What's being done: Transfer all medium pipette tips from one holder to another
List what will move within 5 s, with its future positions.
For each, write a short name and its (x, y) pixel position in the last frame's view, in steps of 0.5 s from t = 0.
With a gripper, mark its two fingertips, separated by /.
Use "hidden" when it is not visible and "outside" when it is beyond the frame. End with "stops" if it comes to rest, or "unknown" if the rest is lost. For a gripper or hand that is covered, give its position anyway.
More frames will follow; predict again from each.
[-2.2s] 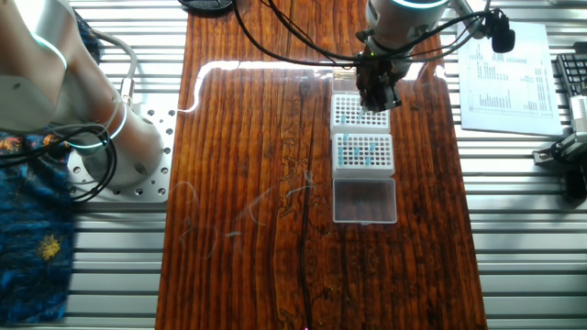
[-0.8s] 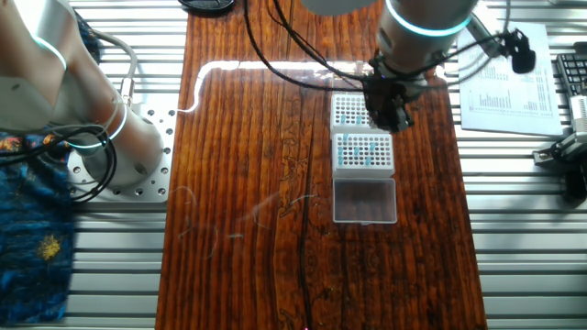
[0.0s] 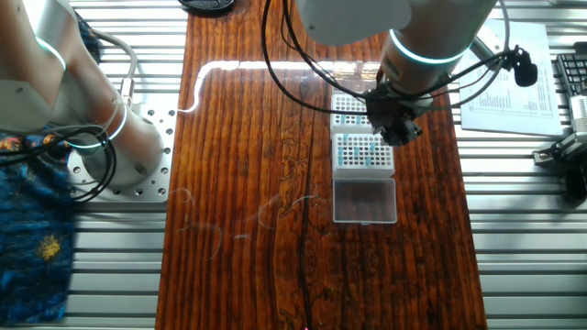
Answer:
blue pipette tip: (372, 148) (372, 148) (372, 148) (372, 148) (372, 148) (371, 148) (374, 146) (382, 136) (390, 127) (397, 117) (397, 112)
gripper: (378, 134)/(384, 142) (375, 138)/(382, 145) (372, 140)/(378, 147) (371, 144)/(378, 151) (371, 144)/(377, 151) (373, 146)/(375, 148) (376, 140)/(378, 142) (386, 123)/(387, 125) (406, 109)/(407, 111) (404, 106)/(406, 108) (397, 108)/(398, 110)

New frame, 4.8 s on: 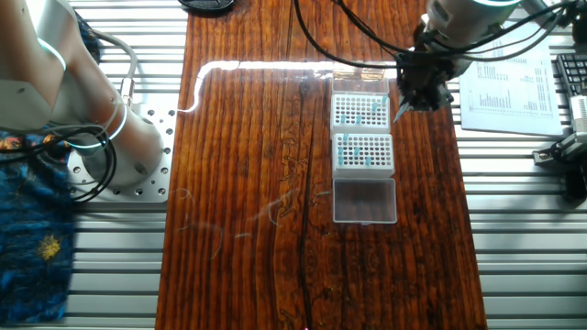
blue pipette tip: (402, 111) (391, 114) (384, 114) (380, 113) (379, 113) (378, 115) (375, 118) (374, 119) (374, 119) hidden hidden
gripper: (402, 105)/(403, 107) (391, 109)/(393, 111) (387, 108)/(389, 110) (386, 106)/(387, 108) (384, 108)/(385, 110) (383, 111)/(385, 113) (382, 110)/(386, 116) (382, 113)/(388, 121) (380, 138)/(386, 147) (375, 152)/(380, 160) (373, 155)/(379, 164)

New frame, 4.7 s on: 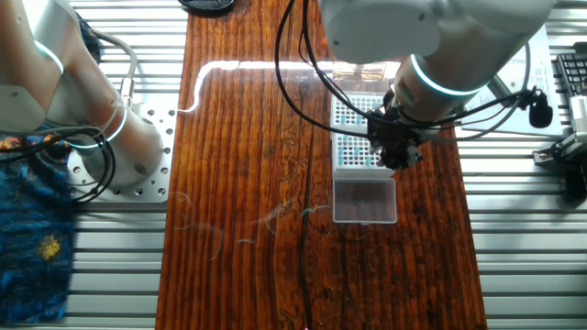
blue pipette tip: (368, 161) (368, 161) (367, 162) (366, 162) (366, 160) (373, 151) (379, 122) (376, 94) (367, 92) (363, 95) (359, 100)
gripper: (375, 155)/(380, 163) (371, 156)/(377, 164) (364, 157)/(369, 165) (366, 159)/(370, 164) (368, 158)/(369, 160) (374, 145)/(376, 147) (384, 113)/(386, 115) (378, 81)/(379, 83) (367, 81)/(368, 84) (364, 86)/(365, 88) (359, 91)/(360, 94)

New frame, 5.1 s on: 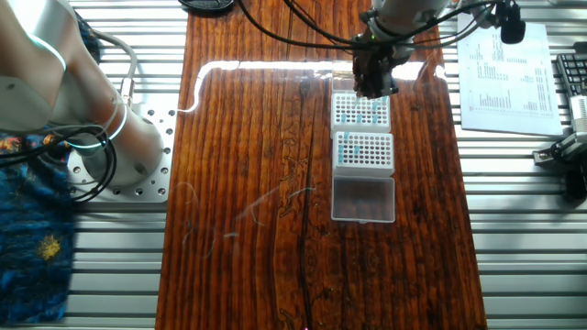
blue pipette tip: (358, 102) (358, 102) (358, 103) (357, 101) (355, 101) (347, 100) (340, 101) (338, 101) (340, 103) stops
gripper: (359, 92)/(360, 94) (359, 92)/(360, 94) (359, 92)/(360, 94) (359, 92)/(359, 95) (356, 91)/(357, 93) (349, 88)/(350, 91) (337, 90)/(337, 92) (338, 93)/(339, 95) (343, 95)/(344, 98) stops

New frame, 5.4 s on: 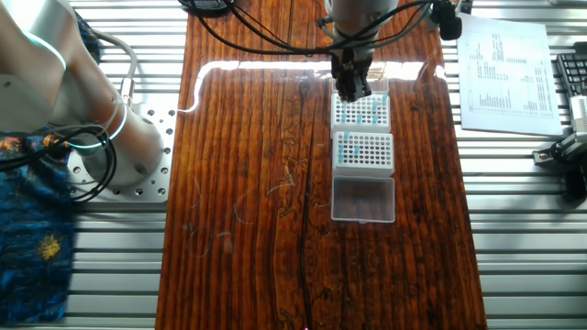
gripper: (344, 96)/(345, 98) (344, 96)/(344, 98) (344, 97)/(345, 100) (343, 98)/(345, 101) (342, 96)/(345, 104) (344, 109)/(349, 117) (343, 132)/(348, 140) (339, 143)/(345, 151) (337, 149)/(343, 157) (337, 153)/(342, 161) (336, 155)/(342, 162)

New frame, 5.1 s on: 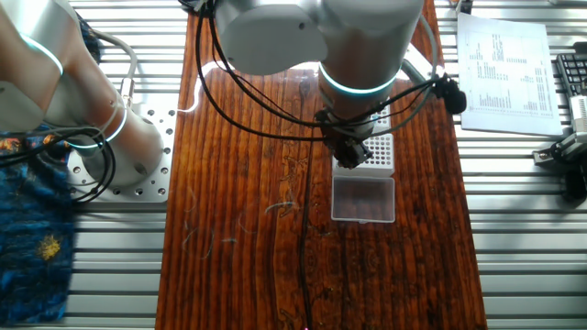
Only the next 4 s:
gripper: (335, 155)/(341, 163) (337, 156)/(341, 162) (341, 156)/(343, 158) (351, 140)/(353, 143) (363, 101)/(365, 103) (362, 79)/(364, 82) (358, 77)/(359, 80) (352, 84)/(353, 86) (351, 87)/(353, 90)

